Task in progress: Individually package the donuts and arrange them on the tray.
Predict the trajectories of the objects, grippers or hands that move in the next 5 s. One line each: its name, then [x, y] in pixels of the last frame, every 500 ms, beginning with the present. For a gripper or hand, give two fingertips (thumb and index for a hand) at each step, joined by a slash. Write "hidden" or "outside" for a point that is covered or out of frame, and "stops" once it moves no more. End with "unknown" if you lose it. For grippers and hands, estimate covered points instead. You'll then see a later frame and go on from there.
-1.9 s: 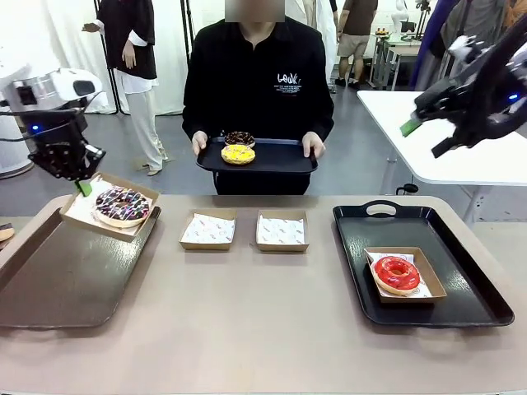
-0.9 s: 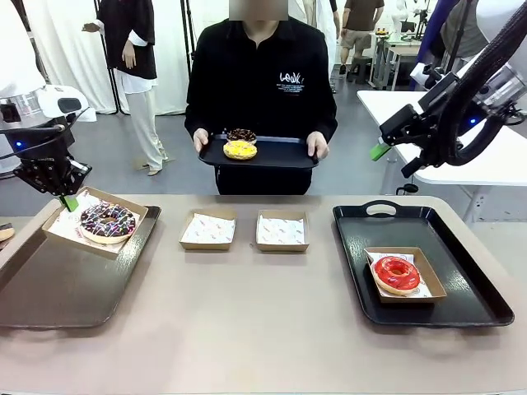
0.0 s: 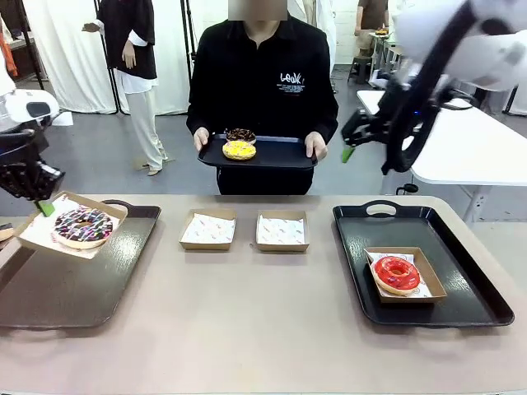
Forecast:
chocolate donut with colorful sprinkles: [83, 228] [67, 246] [68, 242] [68, 242] [68, 242] [70, 243] [74, 254] [75, 270] [77, 275] [79, 276] [81, 278]
paper-lined cardboard box: [72, 226] [55, 246] [56, 242] [56, 242] [56, 242] [58, 242] [62, 253] [64, 270] [66, 275] [68, 277] [69, 279]
robot's left gripper: [52, 212]/[51, 212] [31, 230]/[31, 230] [33, 227]/[32, 227] [33, 227]/[32, 227] [33, 227]/[32, 227] [34, 228]/[34, 228] [36, 239]/[35, 239] [37, 256]/[37, 256] [45, 265]/[44, 265] stops
robot's right gripper: [385, 173]/[347, 160] [340, 179]/[302, 175] [313, 194]/[277, 193] [317, 207]/[283, 208] [320, 208]/[286, 209] [321, 215]/[287, 214] [322, 230]/[289, 228] [323, 232]/[290, 229] stops

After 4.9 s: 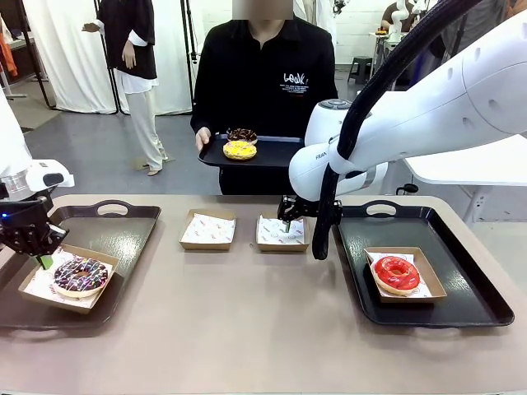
paper-lined cardboard box: [282, 230] [282, 230] [280, 231] [281, 230] [281, 211] [296, 184] [296, 168] [292, 172] stops
yellow frosted donut: [240, 150] [240, 149] [240, 149] [239, 149] [239, 151] [240, 149] [239, 151] [240, 151] [243, 146] [263, 150] [288, 170]
hand on the right: outside outside outside [307, 155]/[316, 160] outside [307, 154]/[316, 159] [297, 144]/[300, 146] [261, 139]/[255, 138] [233, 142]/[225, 144] [251, 146]/[247, 151] [283, 157]/[285, 168]
robot's left gripper: [46, 266]/[45, 266] [52, 267]/[39, 266] [60, 266]/[30, 265] [65, 263]/[22, 261] [64, 251]/[25, 258] [13, 207]/outside outside outside stops
robot's right gripper: [321, 234]/[288, 231] [306, 236]/[300, 235] [305, 236]/[300, 235] [304, 234]/[303, 234] [305, 216]/[304, 216] [324, 183]/[324, 183] [323, 162]/[323, 162] [318, 169]/[318, 169] stops

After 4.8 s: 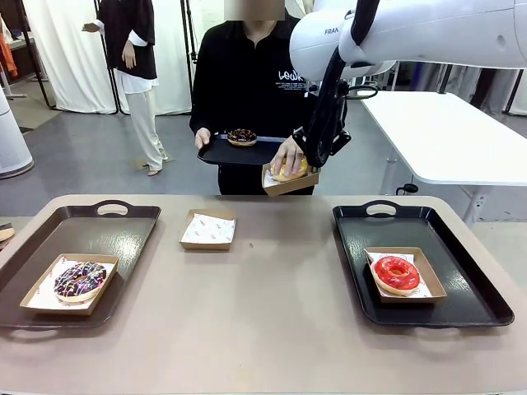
paper-lined cardboard box: [291, 174] [291, 176] [300, 173] [316, 168] [347, 168] [396, 192] [397, 209] stops
yellow frosted donut: [289, 169] [287, 172] [295, 171] [310, 167] [338, 168] [386, 190] [387, 208] stops
dark chocolate donut with yellow flecks: [241, 137] [238, 139] [233, 141] [225, 143] [219, 146] [225, 145] [240, 144] [247, 144] stops
small black tray without handles: [257, 152] [253, 153] [247, 156] [241, 158] [236, 160] [242, 160] [257, 160] [265, 160] stops
hand on the left: [207, 143]/[200, 149] [203, 144]/[196, 151] [196, 148]/[190, 154] [189, 152]/[182, 159] [183, 155]/[176, 162] [188, 153]/[182, 160] [203, 151]/[197, 159] [210, 151]/[204, 159] stops
hand on the right: [274, 161]/[275, 174] [295, 151]/[300, 160] [299, 149]/[307, 155] [291, 152]/[301, 157] [285, 155]/[296, 159] [289, 155]/[302, 161] [304, 156]/[318, 162] [310, 156]/[325, 163] [307, 157]/[324, 163] stops
robot's left gripper: outside outside outside outside [11, 151]/outside [105, 159]/[74, 176] [163, 198]/[129, 203] [180, 214]/[147, 211] [198, 224]/[166, 221] stops
robot's right gripper: [317, 170]/[316, 170] [317, 170]/[316, 170] [317, 170]/[316, 170] [317, 170]/[317, 170] [378, 160]/[377, 160] [430, 190]/[429, 190] [423, 209]/[423, 209] stops

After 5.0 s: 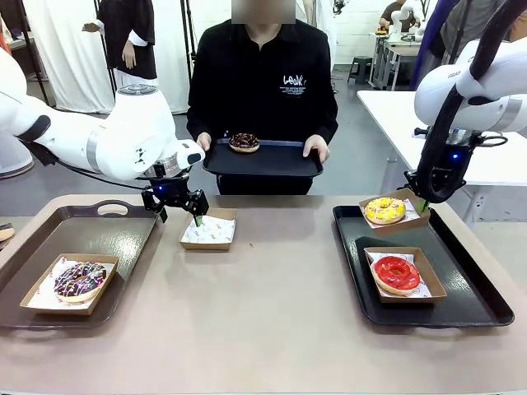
paper-lined cardboard box: [394, 211] [390, 211] [388, 216] [385, 221] [382, 225] [383, 227] stops
paper-lined cardboard box: [208, 229] [208, 229] [208, 229] [208, 229] [208, 229] [207, 229] [205, 229] [204, 230] [208, 214] [214, 195] [222, 174]
yellow frosted donut: [385, 211] [381, 210] [379, 214] [376, 219] [374, 224] stops
hand on the right: [305, 156]/[321, 161] [302, 155]/[319, 160] [302, 155]/[319, 160] [302, 155]/[319, 160] [301, 155]/[319, 160] [301, 154]/[319, 160] [301, 154]/[319, 160] [301, 154]/[319, 160] [301, 154]/[319, 160] [297, 151]/[309, 154] [286, 142]/[282, 137]
robot's left gripper: [198, 225]/[166, 221] [193, 220]/[161, 217] [190, 219]/[159, 217] [193, 224]/[161, 222] [195, 225]/[164, 223] [187, 226]/[181, 226] [189, 228]/[180, 228] [185, 227]/[185, 227] [186, 218]/[185, 218] [191, 182]/[190, 182] [198, 165]/[198, 165]
robot's right gripper: [421, 211]/[421, 211] [417, 212]/[416, 212] [409, 224]/[408, 224] [407, 227]/[407, 227] [407, 227]/[407, 227] [426, 225]/[393, 222] [427, 226]/[394, 223] [429, 225]/[394, 222] [445, 217]/[412, 207] [524, 212]/[507, 183] outside

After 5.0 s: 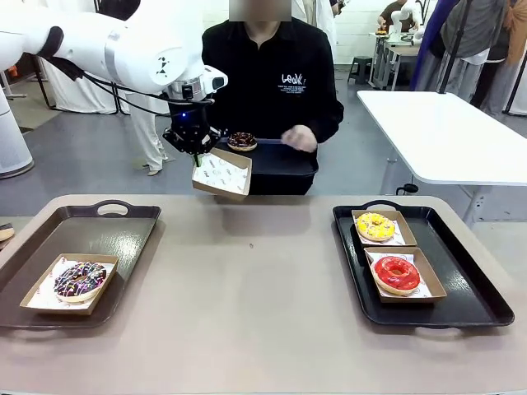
paper-lined cardboard box: [222, 174] [224, 174] [225, 174] [225, 174] [224, 176] [224, 176] [219, 173] [147, 189] [110, 207] [86, 224] [84, 222]
dark chocolate donut with yellow flecks: [242, 142] [242, 141] [241, 140] [236, 155] [230, 169] [229, 175] [224, 173] [154, 189] [118, 208] [93, 225] [92, 223]
small black tray without handles: [259, 157] [260, 158] [261, 158] [258, 159] [260, 158] [263, 158] [265, 159] [252, 162] [248, 163] [247, 164] [274, 158]
hand on the left: [206, 149]/[201, 156] outside outside outside outside outside [211, 146]/[206, 153] [198, 153]/[192, 160] [193, 157]/[187, 164] [190, 159]/[185, 168] [220, 156]/[220, 167]
hand on the right: [286, 142]/[282, 137] [261, 140]/[254, 137] [236, 137]/[226, 136] [226, 145]/[220, 155] [216, 155]/[215, 172] [263, 141]/[258, 140] [304, 155]/[313, 160] [300, 164]/[312, 169] [296, 164]/[308, 167] [294, 163]/[307, 165] [315, 153]/[328, 155]
robot's left gripper: [198, 165]/[198, 165] [201, 165]/[200, 165] [201, 165]/[200, 165] [201, 165]/[200, 165] [201, 165]/[200, 165] [201, 165]/[200, 165] [197, 164]/[197, 164] [127, 175]/[127, 175] [57, 206]/[57, 206] [59, 214]/[58, 214] [56, 211]/[56, 211]

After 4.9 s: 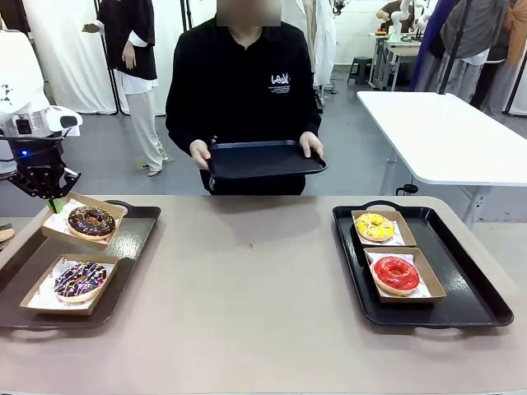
paper-lined cardboard box: [84, 221] [86, 223] [92, 227] [95, 231] stops
dark chocolate donut with yellow flecks: [91, 223] [93, 224] [100, 229] [102, 232] stops
small black tray without handles: [264, 160] [311, 148] [345, 138] [378, 131] [409, 132] [436, 137] [441, 141] [446, 145] [450, 149] stops
hand on the left: [207, 157]/[207, 169] [269, 151]/[275, 162] [322, 144]/[323, 154] [379, 143]/[373, 151] [425, 149]/[415, 155] [454, 156]/[445, 161] [457, 159]/[455, 165] [461, 162]/[464, 168] [464, 164]/[471, 171] stops
hand on the right: [308, 156]/[320, 159] [345, 141]/[357, 139] [364, 128]/[373, 126] [373, 119]/[380, 118] [382, 120]/[389, 120] [396, 125]/[401, 124] [403, 127]/[409, 126] [411, 129]/[417, 128] [416, 131]/[423, 130] stops
robot's left gripper: [56, 211]/[56, 211] [58, 212]/[58, 212] [65, 218]/[65, 218] [79, 220]/[68, 220] [81, 220]/[63, 219] [76, 216]/[42, 214] [59, 228]/[23, 226] [60, 229]/[24, 227] [59, 223]/[24, 223] [9, 175]/outside outside

